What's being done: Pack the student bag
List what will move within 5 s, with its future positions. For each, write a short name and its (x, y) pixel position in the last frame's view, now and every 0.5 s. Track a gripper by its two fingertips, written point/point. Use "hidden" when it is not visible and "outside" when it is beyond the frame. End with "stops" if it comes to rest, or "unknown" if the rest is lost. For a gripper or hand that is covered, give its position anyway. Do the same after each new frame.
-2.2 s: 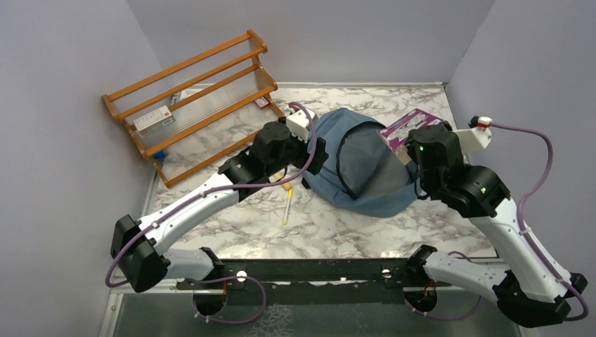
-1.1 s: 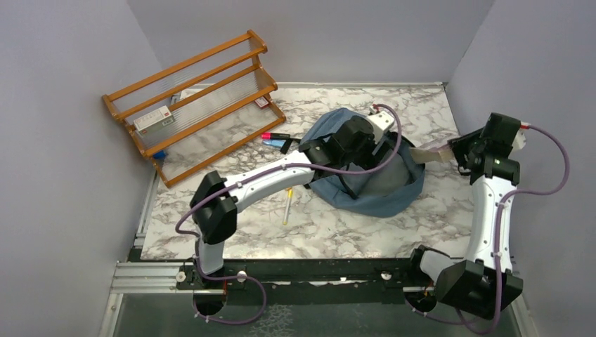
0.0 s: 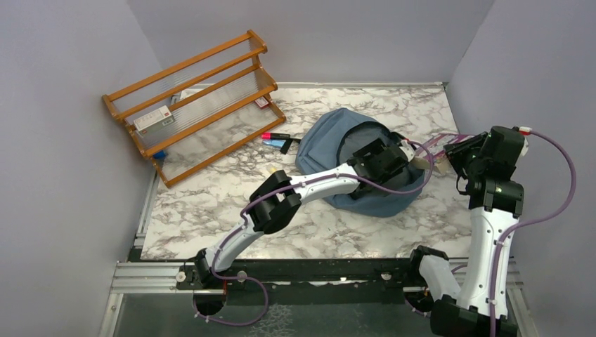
purple book: (441, 151) (444, 150) (441, 149) (413, 149) (396, 150) (394, 146) (388, 146) (377, 157) (373, 160) (364, 162) (359, 163)
robot's left gripper: (362, 153)/(374, 170) (365, 159)/(366, 160) (359, 138)/(359, 138) (354, 133)/(354, 133) (358, 135)/(358, 135) (361, 133)/(361, 133) (371, 132)/(371, 132) (368, 153)/(368, 153) (369, 152)/(369, 152) (371, 147)/(371, 147) (368, 145)/(368, 145)
robot's right gripper: (447, 146)/(450, 152) (451, 145)/(455, 151) (447, 144)/(451, 150) (412, 153)/(416, 158) (403, 150)/(405, 155) (403, 142)/(405, 147) (392, 139)/(392, 143) (380, 155)/(381, 159) (370, 154)/(371, 158) (355, 143)/(356, 147) (349, 138)/(350, 142)

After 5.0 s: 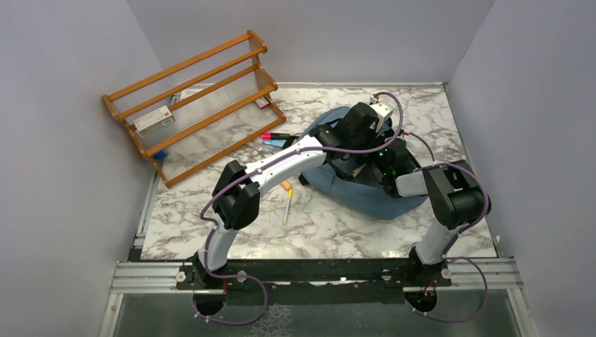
blue backpack: (366, 165) (366, 164) (364, 164) (370, 181) stops
robot's left gripper: (368, 145)/(368, 145) (367, 144)/(367, 144) (369, 145)/(369, 145) (377, 158)/(377, 158) (363, 162)/(370, 167) (344, 148)/(363, 161) (297, 136)/(320, 143) (304, 147)/(322, 154) (314, 151)/(321, 153) (319, 153)/(320, 153) (320, 153)/(320, 153)
robot's right gripper: (349, 138)/(350, 142) (351, 140)/(358, 151) (365, 144)/(377, 156) (384, 159)/(401, 171) (388, 175)/(405, 187) (387, 184)/(405, 196) (379, 173)/(395, 182) (362, 140)/(369, 144) (348, 134)/(350, 135) (357, 151)/(359, 151) (379, 162)/(380, 162)

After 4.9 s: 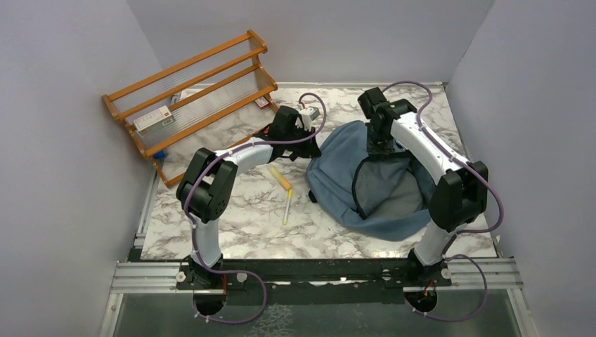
blue backpack: (371, 182) (371, 182) (371, 182) (370, 182) (370, 182) (363, 172) (359, 166) (359, 166) (359, 166) (360, 165) (362, 159)
robot's left gripper: (320, 153)/(320, 153) (320, 153)/(320, 153) (321, 153)/(321, 153) (321, 153)/(321, 153) (321, 153)/(321, 153) (330, 131)/(330, 131) (315, 114)/(321, 115) (310, 144)/(321, 144) (308, 179)/(321, 179) (315, 182)/(326, 182) (323, 167)/(323, 167)
robot's right gripper: (376, 159)/(378, 159) (376, 160)/(378, 160) (342, 149)/(342, 149) (370, 171)/(370, 171) (392, 192)/(392, 192) (384, 197)/(386, 198) (381, 196)/(388, 199) (379, 185)/(390, 189) (379, 169)/(393, 173) (376, 189)/(389, 194) (370, 195)/(382, 199)

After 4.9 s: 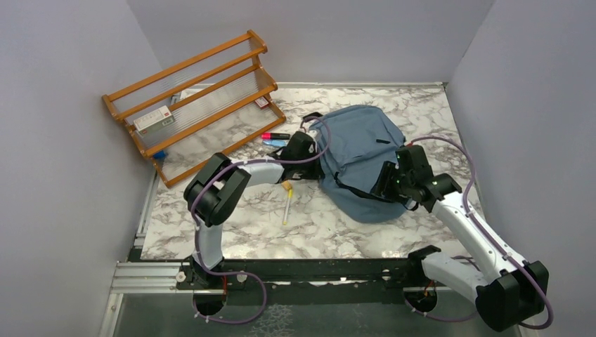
blue backpack: (361, 162) (367, 148) (367, 149) (367, 149) (366, 149) (363, 150) stops
robot's left gripper: (323, 174)/(323, 174) (322, 142)/(327, 143) (309, 147)/(320, 150) (320, 160)/(331, 164) (316, 173)/(328, 176) (298, 148)/(310, 149) (293, 141)/(305, 142) stops
robot's right gripper: (372, 191)/(385, 196) (355, 198)/(365, 202) (380, 157)/(394, 163) (409, 150)/(422, 161) (397, 172)/(403, 177) (405, 155)/(415, 163) (331, 137)/(339, 137) (321, 135)/(328, 133) (325, 142)/(333, 139) (325, 147)/(331, 143) (328, 153)/(333, 150)

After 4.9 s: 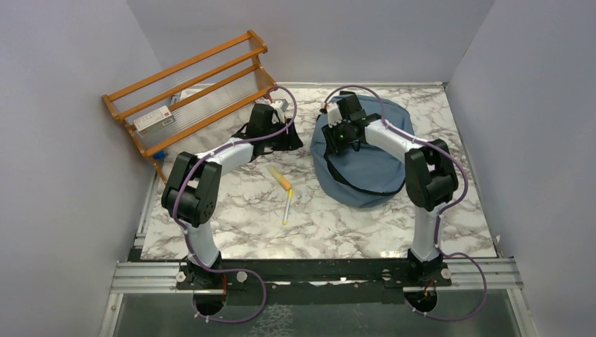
robot's left gripper: (291, 144)/(302, 144) (292, 143)/(302, 143) (291, 143)/(302, 143) (295, 142)/(305, 143) (332, 149)/(342, 152) (327, 180)/(336, 182) (326, 182)/(334, 184) (326, 182)/(334, 183) (326, 182)/(334, 183) (320, 182)/(329, 183) (295, 152)/(308, 151)
robot's right gripper: (327, 153)/(333, 150) (331, 151)/(331, 151) (329, 141)/(329, 141) (331, 148)/(334, 147) (349, 157)/(352, 157) (350, 152)/(352, 152) (330, 148)/(335, 147) (329, 155)/(335, 153) (331, 158)/(333, 158) (328, 156)/(328, 156) (326, 167)/(326, 167)

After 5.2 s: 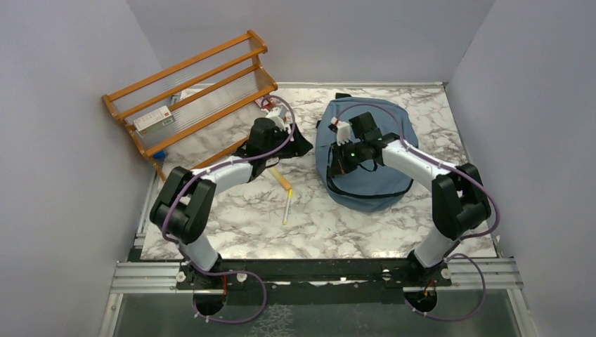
robot's left gripper: (299, 147)/(312, 145) (314, 157)/(328, 157) (323, 161)/(336, 162) (333, 161)/(333, 161) (324, 147)/(324, 147) (313, 141)/(313, 141) (299, 140)/(311, 142) (314, 147)/(322, 164) (339, 169)/(336, 191) (343, 183)/(342, 191) (339, 188)/(339, 188)
robot's right gripper: (329, 174)/(329, 174) (333, 184)/(333, 184) (333, 186)/(333, 186) (334, 188)/(334, 188) (341, 191)/(341, 191) (355, 190)/(355, 190) (357, 188)/(357, 188) (358, 187)/(358, 187) (358, 188)/(358, 188) (359, 188)/(359, 188) (367, 187)/(367, 187)

